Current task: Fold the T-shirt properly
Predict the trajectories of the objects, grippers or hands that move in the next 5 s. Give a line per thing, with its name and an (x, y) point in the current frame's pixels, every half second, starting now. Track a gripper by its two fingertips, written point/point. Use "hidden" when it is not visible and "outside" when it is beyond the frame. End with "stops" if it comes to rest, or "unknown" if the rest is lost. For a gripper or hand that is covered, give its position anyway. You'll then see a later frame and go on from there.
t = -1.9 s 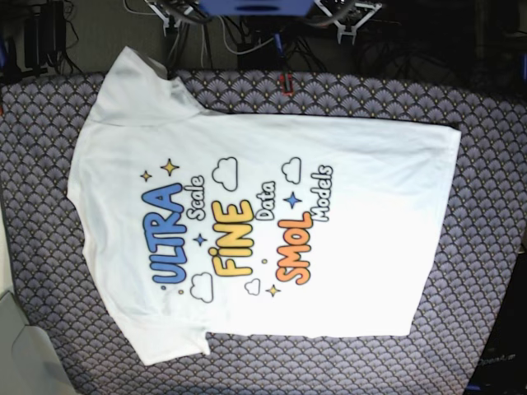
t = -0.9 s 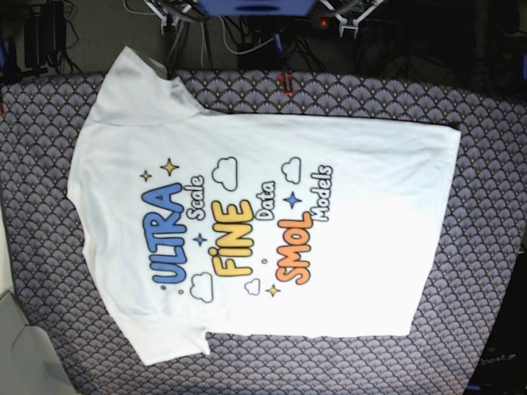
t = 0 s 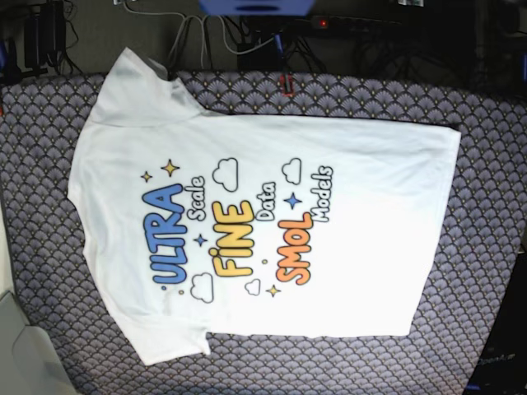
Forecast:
robot's left gripper: outside (422, 47)/(421, 47) (435, 64)/(410, 63) (431, 68)/(407, 67) (430, 72)/(407, 71) (475, 95)/(452, 96) (468, 126)/(447, 130) (467, 131)/(448, 138) (460, 132)/(443, 139) (453, 140)/(452, 141) (461, 158)/(460, 159)
robot's right gripper: outside (102, 49)/(95, 50) (133, 82)/(114, 84) (111, 98)/(92, 100) (115, 91)/(98, 92) (124, 90)/(119, 90) (130, 91)/(129, 91) (130, 91)/(129, 91) (129, 91)/(127, 91) (124, 94)/(123, 94) (111, 133)/(109, 134)

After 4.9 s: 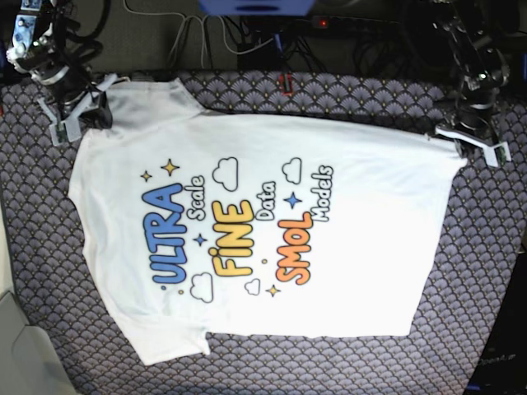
white printed T-shirt: (251, 223) (251, 243) (252, 256) (254, 260) stops
robot's left gripper: (462, 156)/(461, 156) (450, 194)/(449, 195) (453, 229)/(452, 230) (449, 254)/(447, 254) (444, 260)/(442, 260) (461, 249)/(430, 253) (456, 212)/(427, 220) (447, 213)/(427, 219) (437, 216)/(435, 217) (437, 214)/(435, 215) (437, 211)/(435, 211)
robot's right gripper: (111, 124)/(109, 125) (94, 182)/(92, 182) (95, 228)/(94, 229) (104, 245)/(103, 246) (103, 243)/(101, 244) (107, 226)/(85, 233) (103, 202)/(80, 210) (103, 204)/(80, 212) (97, 188)/(74, 195) (103, 172)/(84, 177) (92, 173)/(91, 174)

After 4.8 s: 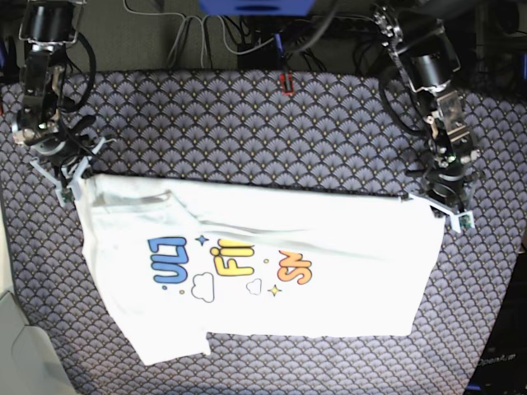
white printed T-shirt: (254, 262) (256, 259) (258, 258) (258, 258) (259, 258) (259, 246) (261, 226) (262, 204) (262, 195) stops
robot's left gripper: (437, 213)/(435, 213) (440, 204)/(438, 204) (442, 197)/(440, 198) (442, 197)/(440, 197) (442, 197)/(440, 197) (441, 194)/(440, 195) (451, 170)/(449, 171) (457, 131)/(455, 131) (457, 128)/(455, 128) (458, 122)/(456, 123) (469, 120)/(450, 122)
robot's right gripper: (92, 173)/(91, 173) (78, 179)/(77, 179) (81, 171)/(80, 171) (87, 185)/(64, 191) (86, 183)/(66, 187) (82, 183)/(80, 183) (83, 149)/(81, 149) (84, 107)/(83, 108) (85, 100)/(83, 101) (87, 97)/(85, 98) (96, 92)/(76, 101)

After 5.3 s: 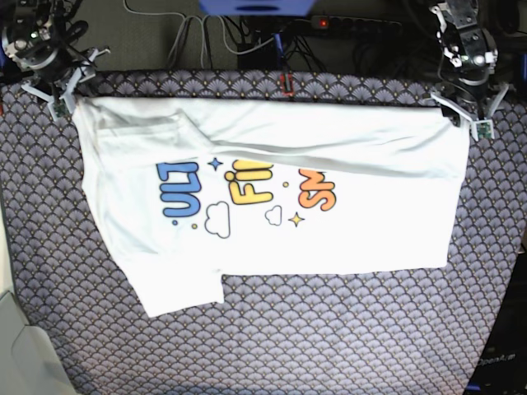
robot's left gripper: (472, 120)/(450, 122) (479, 133)/(456, 134) (489, 176)/(464, 179) (478, 212)/(455, 217) (456, 258)/(433, 261) (439, 253)/(417, 257) (440, 260)/(418, 264) (440, 267)/(419, 271) (438, 258)/(418, 263) (446, 254)/(426, 260) (449, 260)/(429, 267)
robot's right gripper: (96, 92)/(76, 101) (73, 98)/(52, 106) (66, 158)/(44, 166) (109, 221)/(88, 231) (128, 255)/(109, 262) (127, 258)/(109, 263) (114, 253)/(113, 253) stops

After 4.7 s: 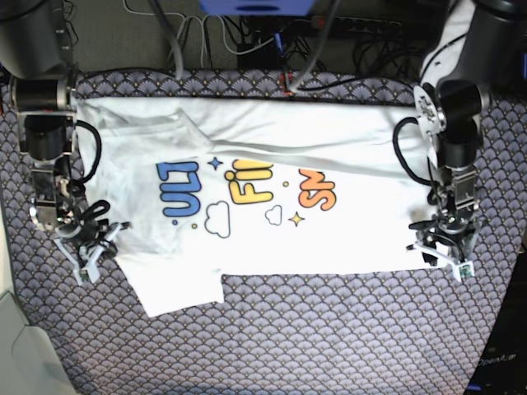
white printed T-shirt: (262, 192) (262, 192) (262, 192) (262, 192) (262, 191) (263, 191) (263, 191) (263, 191) (263, 191) (263, 189) (263, 181)
robot's left gripper: (449, 258)/(429, 264) (449, 260)/(429, 267) (446, 252)/(427, 258) (444, 252)/(429, 257) (436, 255)/(435, 255) (441, 252)/(439, 252) (441, 251)/(439, 252) (440, 251)/(439, 251) (440, 251)/(439, 251) (439, 264)/(438, 264) (445, 249)/(444, 249)
robot's right gripper: (115, 251)/(114, 252) (114, 251)/(113, 251) (114, 251)/(113, 251) (114, 251)/(113, 251) (111, 251)/(110, 252) (106, 248)/(105, 248) (120, 255)/(99, 262) (125, 264)/(104, 268) (128, 251)/(111, 254) (110, 258)/(108, 259) (104, 236)/(102, 237)

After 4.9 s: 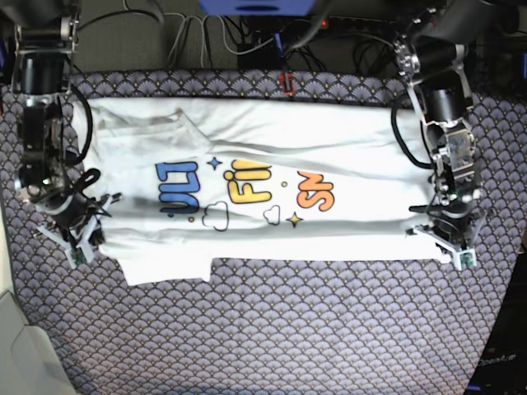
white printed T-shirt: (263, 183) (267, 169) (267, 153) (267, 151) (267, 149) (267, 147) stops
robot's left gripper: (444, 251)/(443, 252) (459, 237)/(457, 237) (471, 194)/(469, 194) (471, 178)/(470, 179) (481, 164)/(460, 170) (484, 164)/(457, 172) stops
robot's right gripper: (103, 241)/(101, 242) (102, 204)/(100, 205) (101, 167)/(99, 168) (103, 153)/(101, 154) (109, 139)/(96, 147) (113, 140)/(94, 154) (122, 202)/(103, 215) (146, 207)/(129, 218) (146, 212)/(131, 219) (142, 202)/(140, 203) (114, 174)/(113, 175)

